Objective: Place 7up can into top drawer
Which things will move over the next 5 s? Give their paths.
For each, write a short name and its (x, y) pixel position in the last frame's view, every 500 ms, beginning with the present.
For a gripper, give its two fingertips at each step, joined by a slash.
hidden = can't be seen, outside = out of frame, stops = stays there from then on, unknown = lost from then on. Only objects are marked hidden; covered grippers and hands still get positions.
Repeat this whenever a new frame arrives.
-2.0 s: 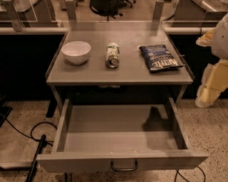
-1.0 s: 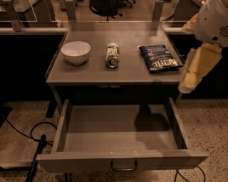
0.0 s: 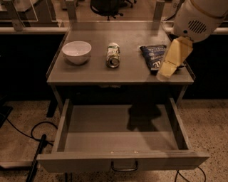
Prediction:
robot gripper: (161, 78)/(167, 29) (146, 70)/(151, 38) (134, 63)/(151, 36) (121, 57)/(150, 34) (113, 54)/(145, 35) (106, 51)/(141, 34) (100, 48)/(136, 33) (98, 49)/(133, 34) (95, 50)/(129, 36) (95, 52)/(129, 37) (100, 54)/(134, 38)

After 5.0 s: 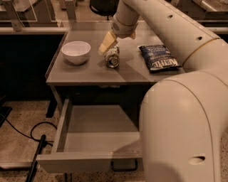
7up can: (113, 55) (113, 55) (113, 55) (113, 55) (113, 55) (114, 54) (113, 54) (114, 53) (117, 52) (122, 59) (124, 66)
robot gripper: (100, 54)/(134, 38) (99, 56)/(132, 40) (98, 59)/(130, 42) (97, 62)/(128, 46) (99, 64)/(126, 49) (105, 63)/(122, 52) (108, 62)/(121, 53) (109, 62)/(122, 52) (113, 61)/(124, 52) (118, 69)/(129, 58) (120, 77)/(132, 64)

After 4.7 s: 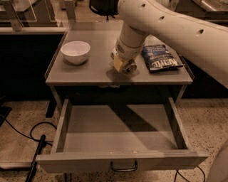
7up can: (124, 61) (125, 68) (125, 74) (122, 90) (115, 101) (107, 112) (105, 118) (106, 124) (108, 133) (111, 137) (112, 135)
robot gripper: (119, 72)/(131, 60) (120, 79)/(132, 66) (120, 86)/(133, 72) (117, 102)/(130, 88) (109, 113)/(123, 99) (101, 124)/(115, 111) (98, 129)/(113, 117) (99, 134)/(114, 123) (101, 141)/(117, 132) (103, 144)/(120, 135) (105, 143)/(120, 134)

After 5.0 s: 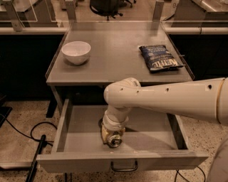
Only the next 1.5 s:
robot gripper: (105, 143)/(120, 134) (99, 144)/(124, 133) (93, 144)/(128, 131) (89, 144)/(131, 130)

